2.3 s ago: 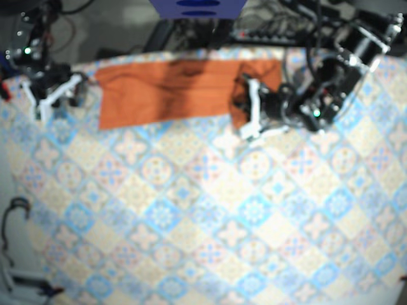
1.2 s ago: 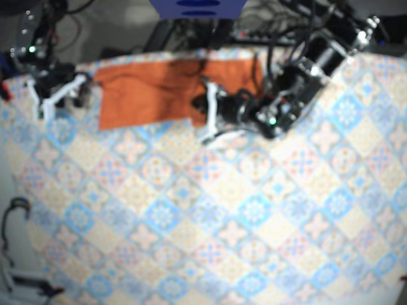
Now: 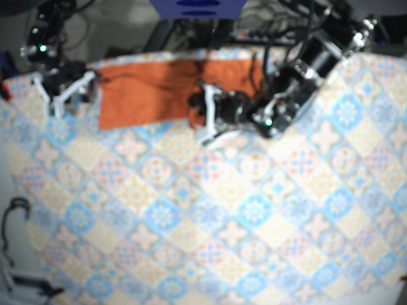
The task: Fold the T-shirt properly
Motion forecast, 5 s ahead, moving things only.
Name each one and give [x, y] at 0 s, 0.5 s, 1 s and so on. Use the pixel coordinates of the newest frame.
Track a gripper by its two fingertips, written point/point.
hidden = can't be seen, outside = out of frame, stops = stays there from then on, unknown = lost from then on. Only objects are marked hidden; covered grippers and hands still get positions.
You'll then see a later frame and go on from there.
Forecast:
robot's left gripper: [197, 101]/[191, 94] [189, 103]/[180, 92] [181, 107]/[172, 95] [169, 106]/[160, 95] [190, 120]/[180, 111] [256, 130]/[245, 124] [264, 117]/[253, 112] stops
robot's right gripper: [94, 94]/[78, 94] [94, 94]/[78, 94] [97, 94]/[81, 94] [103, 93]/[87, 94] [104, 92]/[88, 93] [110, 99]/[96, 100] [103, 95]/[93, 92] [114, 88]/[101, 84] [120, 92]/[108, 88] [126, 93]/[117, 91] [124, 91]/[120, 90]

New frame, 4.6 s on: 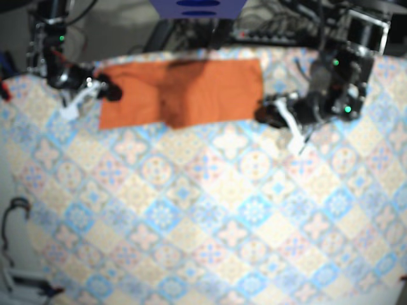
orange T-shirt: [180, 93] [180, 93] [182, 95] [187, 95] [194, 95] [200, 95] [203, 94] [207, 94] [211, 94] [214, 94] [215, 95]
robot's left gripper: [265, 118]/[254, 112] [265, 118]/[254, 112] [265, 117]/[254, 112] [267, 118]/[256, 112] [267, 117]/[256, 112] [270, 106]/[259, 102] [266, 103]/[255, 97] [267, 103]/[256, 98] stops
robot's right gripper: [126, 92]/[118, 90] [123, 91]/[120, 90] [121, 98]/[119, 98] [136, 90]/[134, 91] [163, 86]/[160, 88] [185, 82]/[183, 83] [191, 84]/[189, 86] [206, 87]/[204, 89] [208, 90]/[206, 93] [216, 92]/[215, 95] [221, 94]/[219, 97]

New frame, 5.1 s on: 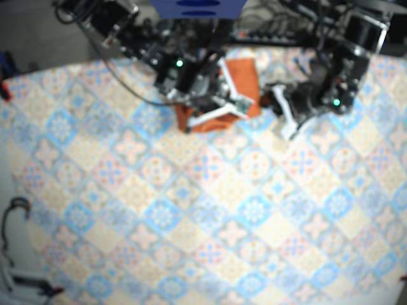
robot's left gripper: [270, 104]/[259, 97] [270, 104]/[259, 97] [270, 104]/[259, 98] [270, 103]/[259, 97] [271, 103]/[259, 97] [273, 102]/[262, 96] [276, 103]/[265, 97] [284, 105]/[273, 98] [284, 105]/[273, 98] [286, 102]/[275, 95] [286, 102]/[275, 95]
robot's right gripper: [221, 95]/[219, 98] [223, 96]/[222, 99] [232, 95]/[231, 97] [232, 93]/[230, 96] [233, 90]/[228, 99] [233, 90]/[229, 99] [242, 104]/[237, 113] [199, 124]/[193, 132] [189, 117]/[182, 124] [196, 105]/[190, 111] [193, 111]/[187, 117]

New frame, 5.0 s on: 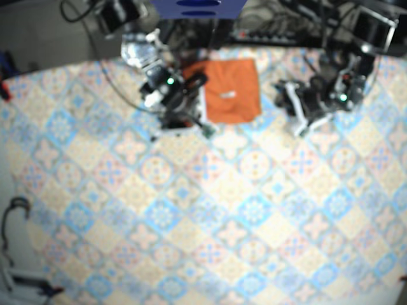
robot's left gripper: [286, 102]/[275, 95] [292, 84]/[282, 73] [285, 74]/[280, 59] [272, 70]/[270, 55] [258, 68]/[257, 53] [269, 49]/[269, 48] [251, 61]/[251, 60] [243, 63]/[243, 62] [244, 52]/[244, 51] [245, 65]/[245, 64] [249, 78]/[249, 78]
robot's right gripper: [193, 111]/[187, 117] [181, 131]/[174, 138] [178, 137]/[171, 143] [174, 136]/[167, 142] [173, 144]/[167, 150] [172, 142]/[166, 148] [172, 140]/[166, 146] [172, 144]/[166, 150] [174, 137]/[168, 144] [180, 134]/[175, 140] [177, 126]/[172, 132]

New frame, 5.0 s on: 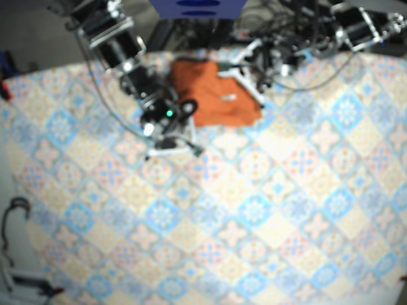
orange T-shirt: [216, 94] [214, 97] [213, 98] [213, 99] [218, 106] [225, 114] [239, 115] [253, 118] [256, 121] stops
robot's left gripper: [249, 78]/[249, 78] [248, 83]/[248, 82] [247, 89]/[247, 88] [248, 89]/[248, 88] [249, 96]/[249, 96] [260, 125]/[260, 124] [259, 143]/[259, 142] [247, 144]/[247, 143] [246, 144]/[246, 143] [257, 155]/[257, 154] [298, 191]/[292, 184]
robot's right gripper: [177, 126]/[172, 132] [166, 117]/[161, 124] [165, 121]/[160, 128] [173, 130]/[169, 137] [175, 118]/[170, 126] [175, 110]/[171, 117] [193, 97]/[191, 105] [214, 96]/[214, 103] [220, 96]/[220, 103] [193, 120]/[192, 127] [146, 139]/[140, 146]

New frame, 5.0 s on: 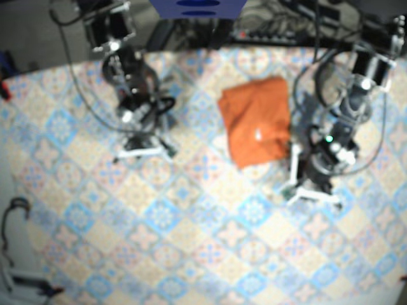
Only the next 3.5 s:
robot's left gripper: [298, 191]/[292, 184] [345, 133]/[339, 128] [335, 47]/[329, 42] outside [290, 6]/[284, 4] [247, 31]/[241, 30] [251, 45]/[245, 44] [252, 39]/[246, 39]
robot's right gripper: [146, 139]/[140, 146] [81, 93]/[73, 99] [38, 29]/[29, 34] outside outside [165, 10]/[158, 7] [162, 24]/[156, 20] [162, 21]/[155, 19]

